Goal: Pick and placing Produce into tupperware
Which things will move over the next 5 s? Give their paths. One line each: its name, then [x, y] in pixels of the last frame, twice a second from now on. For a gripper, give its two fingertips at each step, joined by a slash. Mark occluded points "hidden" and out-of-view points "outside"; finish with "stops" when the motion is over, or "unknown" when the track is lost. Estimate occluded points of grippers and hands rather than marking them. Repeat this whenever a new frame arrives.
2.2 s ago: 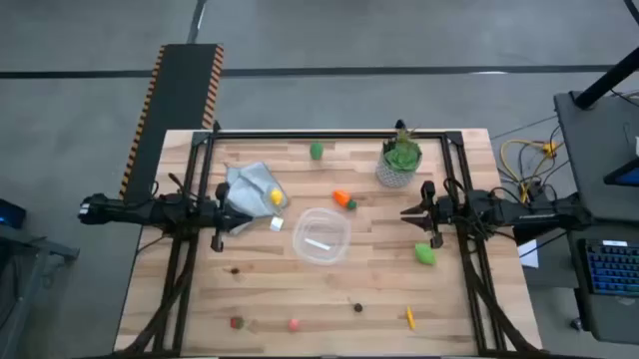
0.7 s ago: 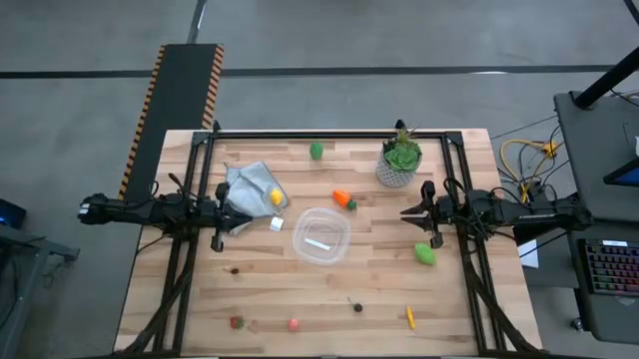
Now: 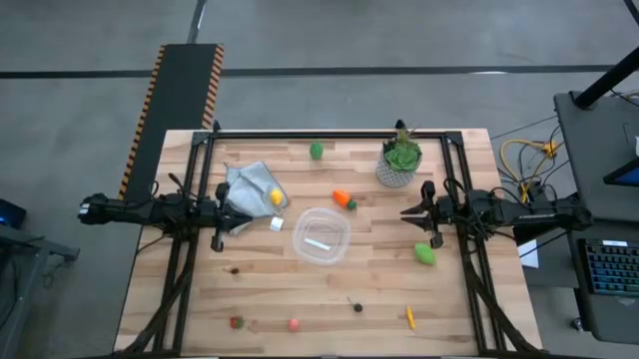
robot's right gripper: [401, 218]/[400, 214] [401, 218]/[400, 214] [401, 218]/[400, 214] [401, 218]/[400, 214] [409, 212]/[407, 208] [413, 207]/[413, 193] [419, 229]/[425, 217] [420, 248]/[424, 234] [429, 247]/[441, 230] [419, 254]/[433, 237] [417, 261]/[431, 244]

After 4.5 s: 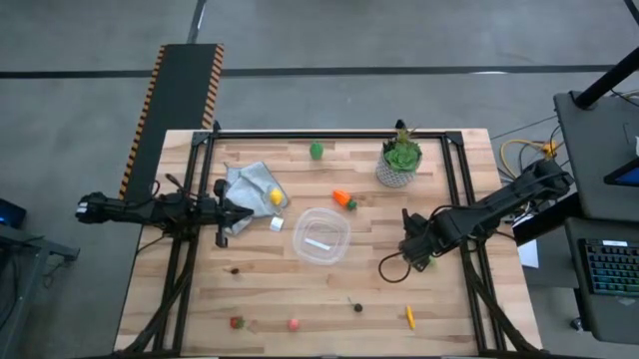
robot's right gripper: [419, 254]/[433, 237] [417, 261]/[431, 244] [417, 262]/[431, 246] [416, 262]/[428, 247] [418, 261]/[427, 249] [419, 259]/[426, 251] [420, 257]/[425, 252] [420, 257]/[424, 252] [411, 259]/[414, 254] [380, 245]/[383, 239] [336, 227]/[338, 221]

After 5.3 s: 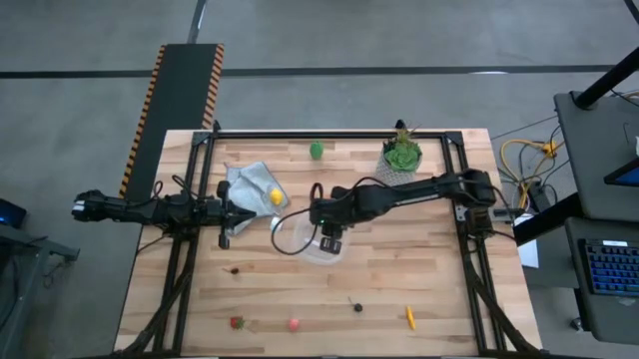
robot's right gripper: [324, 227]/[326, 221] [323, 232]/[324, 226] [323, 237]/[324, 230] [322, 238]/[324, 227] [322, 219]/[324, 206] [333, 189]/[339, 173] [334, 188]/[343, 168] [336, 188]/[344, 170] [340, 188]/[350, 172] [341, 189]/[350, 173] [340, 195]/[350, 180]

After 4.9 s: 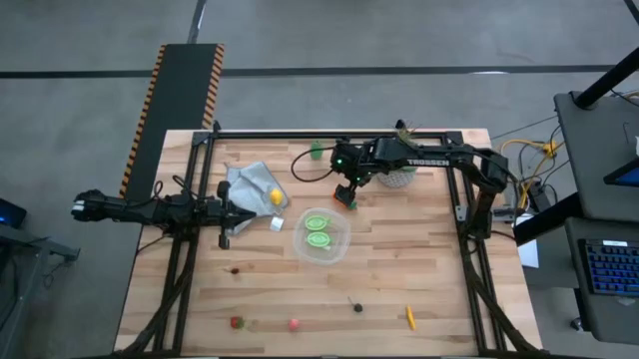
robot's right gripper: [340, 193]/[350, 178] [340, 203]/[348, 188] [339, 206]/[348, 191] [338, 205]/[346, 191] [338, 207]/[346, 192] [338, 210]/[346, 195] [338, 210]/[346, 195] [340, 206]/[345, 198] stops

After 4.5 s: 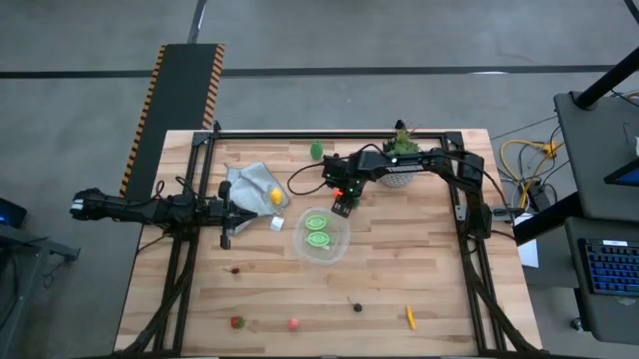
orange toy carrot: [345, 197] [340, 204] [335, 210] [330, 215] [329, 218] [329, 221] [329, 232] stops
robot's right gripper: [343, 205]/[346, 198] [339, 204]/[342, 197] [331, 216]/[334, 208] [325, 224]/[328, 216] [325, 230]/[328, 221] [326, 230]/[329, 221] [325, 233]/[329, 222] [313, 229]/[315, 218] [321, 219]/[322, 206] [372, 243]/[370, 228] [404, 267]/[401, 251]

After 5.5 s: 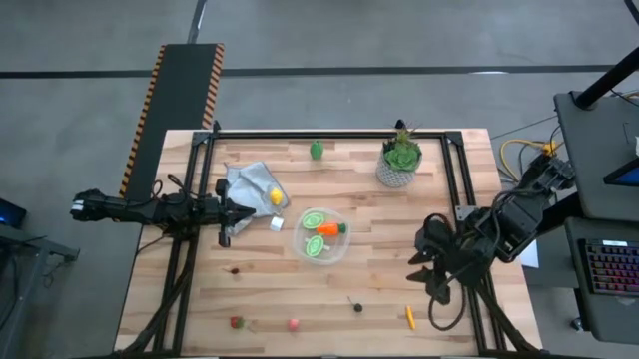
robot's right gripper: [408, 278]/[410, 265] [416, 301]/[425, 293] [403, 322]/[416, 317] [406, 322]/[419, 318] [406, 322]/[418, 318] [403, 324]/[415, 320] [404, 322]/[415, 318] [404, 323]/[415, 318] [407, 323]/[414, 320] stops

